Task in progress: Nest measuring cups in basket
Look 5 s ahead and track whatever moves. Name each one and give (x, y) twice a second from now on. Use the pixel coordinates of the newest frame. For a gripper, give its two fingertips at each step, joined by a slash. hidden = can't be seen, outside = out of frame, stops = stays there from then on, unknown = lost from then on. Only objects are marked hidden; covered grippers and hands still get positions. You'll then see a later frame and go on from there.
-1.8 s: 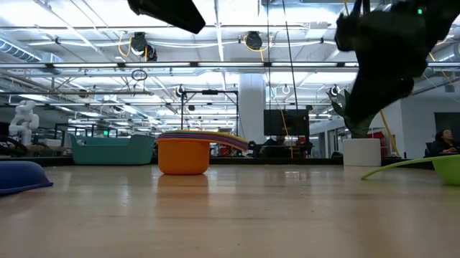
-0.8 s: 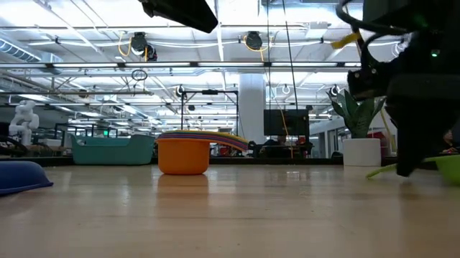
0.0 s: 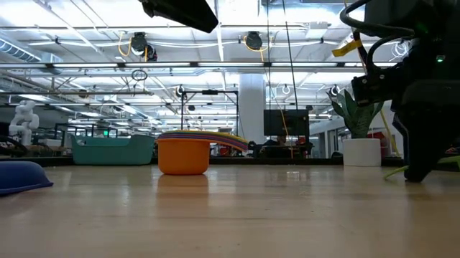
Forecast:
green measuring cup: (454, 168) (423, 132) (392, 97) (367, 53) (368, 1) hidden hidden hidden hidden hidden hidden
robot's left gripper: (213, 28)/(217, 24) (213, 28)/(217, 24) (210, 23)/(213, 18) (230, 4)/outside outside outside outside outside outside outside outside
robot's right gripper: (425, 179)/(421, 176) (416, 177)/(407, 175) (360, 114)/(347, 122) (318, 10)/(300, 28) outside outside outside outside outside outside outside

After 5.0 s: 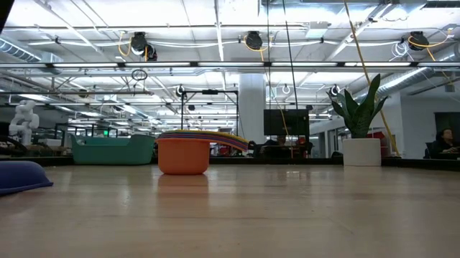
robot's left gripper: outside outside outside outside outside outside outside outside outside outside (230, 6)/(230, 6)

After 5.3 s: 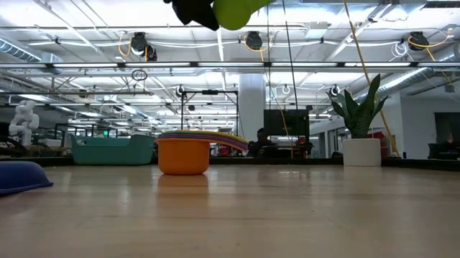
green measuring cup: (239, 8) (238, 6) (235, 4) (235, 3) (235, 1) (236, 1) (232, 12) (216, 30) (202, 62) (192, 102) (193, 113)
robot's left gripper: (216, 25)/(216, 25) (215, 22)/(215, 22) (214, 16)/(214, 16) (215, 13)/(216, 13) (216, 7)/(216, 8) (210, 5)/(214, 11) (162, 24)/(166, 28) (151, 18)/(155, 21) (142, 31)/(145, 33) stops
robot's right gripper: outside outside outside outside outside outside outside (251, 20)/(251, 20) (232, 55)/(232, 55) (222, 91)/(222, 91) (222, 100)/(222, 100)

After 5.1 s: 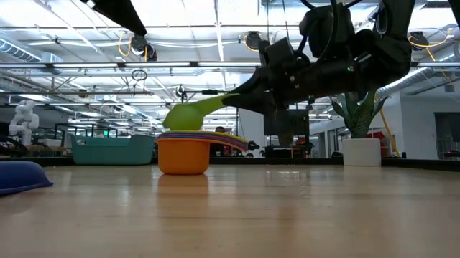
green measuring cup: (193, 115) (193, 120) (193, 120) (193, 121) (193, 128) (193, 134) stops
robot's right gripper: (223, 103)/(223, 103) (225, 111)/(224, 108) (224, 113)/(223, 106) (224, 113)/(223, 107) (225, 118)/(224, 112) (223, 110)/(222, 102) (222, 115)/(219, 114) (234, 133)/(231, 134) (233, 147)/(231, 145) stops

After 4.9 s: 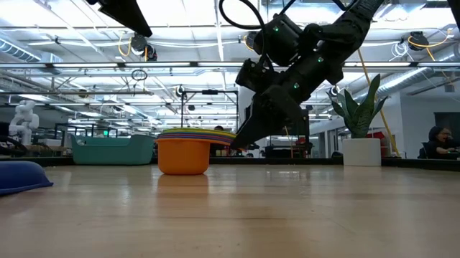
dark blue measuring cup: (14, 178) (14, 178) (14, 178) (14, 178) (14, 178) (14, 178) (14, 178) (14, 178) (16, 177) (22, 176) (14, 128)
robot's left gripper: (148, 35)/(151, 35) (148, 35)/(151, 35) (157, 30)/(160, 28) outside outside outside outside outside outside outside outside
robot's right gripper: (234, 148)/(232, 147) (233, 147)/(232, 147) (230, 143)/(232, 139) (237, 100)/(239, 99) (273, 26)/(263, 40) (285, 11)/(271, 29) (285, 10)/(271, 29) (285, 10)/(271, 29) (285, 10)/(271, 29) (285, 10)/(271, 29) (281, 9)/(267, 24)

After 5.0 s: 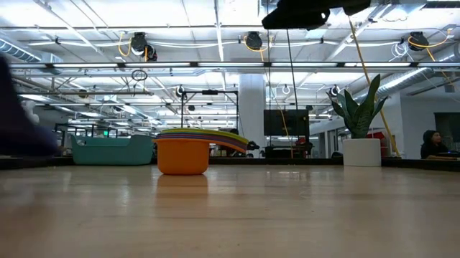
dark blue measuring cup: (14, 128) (120, 36) (192, 4) (217, 1) hidden hidden hidden hidden hidden hidden hidden
robot's right gripper: (281, 9)/(267, 24) outside/(245, 5) outside (230, 22)/(231, 27) outside/(222, 3) outside outside outside outside outside outside

